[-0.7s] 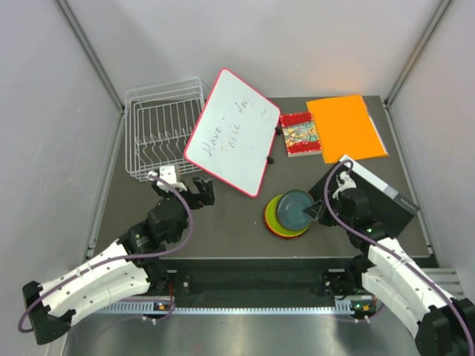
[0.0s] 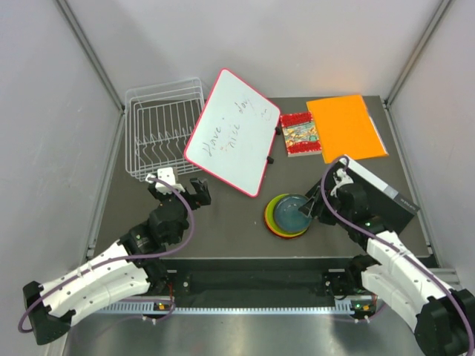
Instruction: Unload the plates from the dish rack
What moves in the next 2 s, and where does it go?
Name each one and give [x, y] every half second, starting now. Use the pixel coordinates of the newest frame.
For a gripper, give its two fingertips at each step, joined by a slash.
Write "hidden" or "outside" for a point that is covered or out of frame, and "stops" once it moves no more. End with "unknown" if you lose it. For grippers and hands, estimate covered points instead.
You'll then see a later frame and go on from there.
robot's left gripper: [178, 184]/[205, 180] [176, 183]/[203, 180] [185, 174]/[213, 174] [204, 165]/[232, 171] unknown
robot's right gripper: [300, 209]/[312, 212] [300, 205]/[315, 207] [312, 193]/[334, 197] [325, 189]/[349, 195] unknown

